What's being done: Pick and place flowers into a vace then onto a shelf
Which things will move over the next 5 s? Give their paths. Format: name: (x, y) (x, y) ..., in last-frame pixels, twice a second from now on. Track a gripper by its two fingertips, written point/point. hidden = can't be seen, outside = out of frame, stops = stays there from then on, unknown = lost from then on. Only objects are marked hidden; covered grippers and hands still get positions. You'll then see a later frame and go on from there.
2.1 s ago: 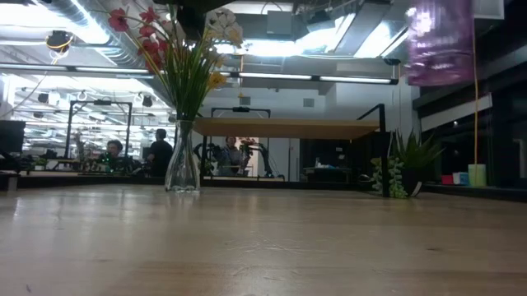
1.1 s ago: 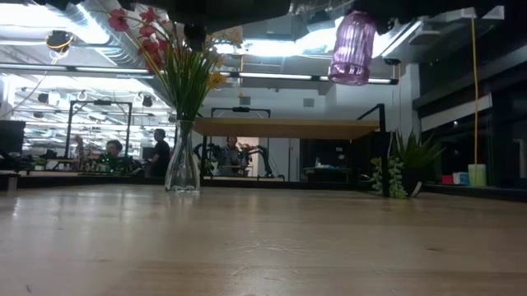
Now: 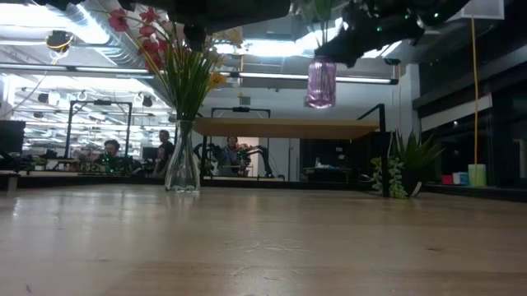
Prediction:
purple glass vase with tulips: (322, 79) (322, 91) (324, 97) stops
robot's left gripper: (290, 9)/(290, 9) (289, 8)/(289, 8) (289, 8)/(289, 8) (289, 8)/(290, 8) (289, 8)/(290, 7) (289, 8)/(289, 7) (287, 0)/(287, 0) outside (194, 3)/(194, 3) (214, 19)/(219, 15) (170, 72)/(170, 72)
robot's right gripper: (316, 49)/(316, 54) (315, 63)/(316, 67) (316, 71)/(316, 75) (315, 73)/(316, 76) (315, 75)/(316, 80) (317, 69)/(318, 76) (332, 61)/(334, 69) (344, 50)/(343, 53) (347, 52)/(347, 53) (356, 57)/(356, 57) (358, 51)/(357, 51)

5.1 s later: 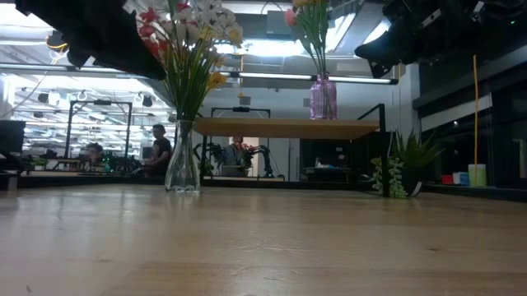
clear glass vase with mixed flowers: (183, 156) (183, 156) (183, 156) (183, 156) (183, 156) (183, 156) (184, 155) (188, 148) (199, 119) (210, 89) (219, 67)
robot's left gripper: (165, 77)/(165, 77) (160, 91)/(167, 90) (156, 106)/(172, 106) (167, 129)/(183, 132) (171, 128)/(188, 131) (183, 131)/(199, 133) (192, 134)/(200, 136) (205, 127)/(213, 128) (215, 81)/(222, 78) (216, 60)/(223, 56) (230, 40)/(237, 37)
robot's right gripper: (358, 51)/(357, 51) (358, 51)/(357, 51) (363, 40)/(362, 40) (363, 38)/(363, 39) (363, 39)/(363, 39) (354, 56)/(354, 57) (353, 54)/(353, 54) (353, 54)/(353, 54) (363, 39)/(362, 39) (370, 30)/(369, 30) (370, 30)/(369, 30)

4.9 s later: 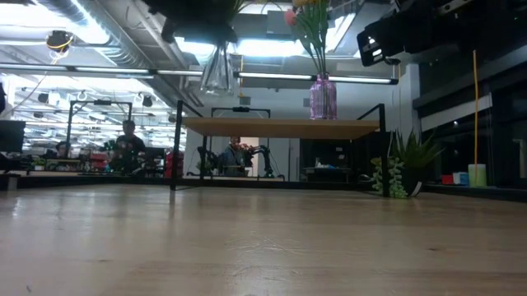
clear glass vase with mixed flowers: (219, 66) (217, 72) (219, 84) (221, 94) stops
robot's left gripper: (229, 42)/(236, 39) (224, 50)/(231, 49) (222, 65)/(230, 64) (225, 77)/(233, 77) (227, 83)/(235, 83) (224, 82)/(240, 81) (221, 67)/(237, 68) (212, 59)/(229, 63) (209, 51)/(226, 56) (212, 48)/(220, 49) (198, 46)/(198, 45)
robot's right gripper: (370, 30)/(369, 30) (370, 30)/(369, 30) (371, 33)/(370, 34) (373, 38)/(373, 38) (373, 37)/(372, 38) (373, 38)/(372, 38) (373, 38)/(373, 38) (373, 38)/(373, 38) (373, 38)/(373, 39) (375, 30)/(374, 31) (395, 14)/(395, 14)

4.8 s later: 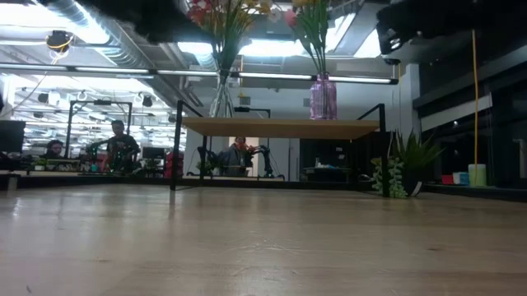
robot's left gripper: (212, 39)/(212, 38) (169, 52)/(169, 52) (146, 59)/(146, 59) (141, 64)/(141, 64) (142, 69)/(142, 69) stops
robot's right gripper: (377, 15)/(377, 16) (405, 23)/(404, 24) (426, 34)/(425, 35) (438, 38)/(438, 38) (432, 51)/(431, 51) (430, 61)/(430, 62) (430, 62)/(429, 62) (430, 62)/(429, 62) (430, 61)/(429, 62) (432, 62)/(432, 63) (435, 61)/(435, 61)

